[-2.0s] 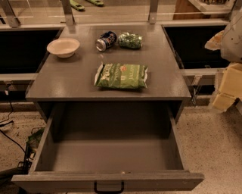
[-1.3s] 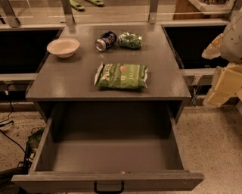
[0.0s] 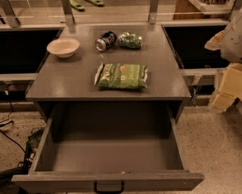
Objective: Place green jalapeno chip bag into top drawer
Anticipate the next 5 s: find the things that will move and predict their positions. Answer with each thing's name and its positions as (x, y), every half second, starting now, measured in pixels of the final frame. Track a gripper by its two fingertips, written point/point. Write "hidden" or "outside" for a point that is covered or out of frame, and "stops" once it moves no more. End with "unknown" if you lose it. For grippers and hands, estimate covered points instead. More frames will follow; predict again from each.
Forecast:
robot gripper with yellow fingers: (214, 110)/(206, 47) (206, 106)/(201, 45) (195, 101)/(192, 46) (185, 94)/(182, 44) (178, 83)/(175, 36) (163, 79)/(160, 37) (160, 78)/(156, 38) (155, 79)/(152, 39) (150, 81)/(148, 41) (147, 88)/(141, 46) (144, 91)/(137, 48)

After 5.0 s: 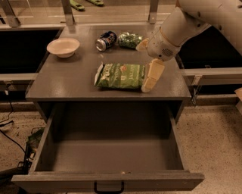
green jalapeno chip bag: (121, 76) (121, 76) (121, 76) (121, 76) (121, 76) (121, 76) (121, 76) (120, 74) (119, 73) (118, 72) (118, 70)
robot gripper with yellow fingers: (144, 91)/(137, 48) (140, 86)/(133, 46) (137, 81)/(130, 44) (134, 82)/(128, 47) (132, 88)/(125, 52) (132, 88)/(125, 54) (131, 90)/(124, 58) (128, 89)/(123, 63) (126, 86)/(123, 66) (124, 83)/(123, 67) (125, 80)/(123, 65)

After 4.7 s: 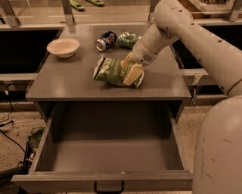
green jalapeno chip bag: (118, 72) (118, 68) (116, 65) (116, 63) (116, 62) (116, 64) (118, 75) (120, 83) (125, 94) (125, 103) (124, 113)
robot gripper with yellow fingers: (124, 83)/(123, 67) (125, 78)/(123, 64) (125, 75)/(123, 61) (126, 74)/(123, 58) (125, 73)/(123, 57) (125, 75)/(123, 59) (127, 85)/(125, 69) (130, 94)/(128, 77) (137, 106)/(134, 88) (135, 115)/(133, 97) (134, 125)/(132, 107)

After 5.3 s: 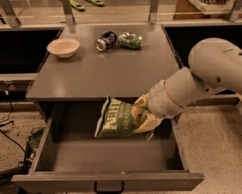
green jalapeno chip bag: (124, 119) (119, 124) (120, 127) (121, 130) (121, 134) (121, 136) (120, 138) (121, 144) (120, 147) stops
robot gripper with yellow fingers: (133, 131)/(132, 113) (128, 136)/(127, 119) (129, 137)/(127, 121) (129, 140)/(127, 125) (127, 144)/(126, 129) (126, 147)/(125, 131) (126, 147)/(125, 133) (126, 153)/(125, 139) (126, 155)/(125, 141) stops

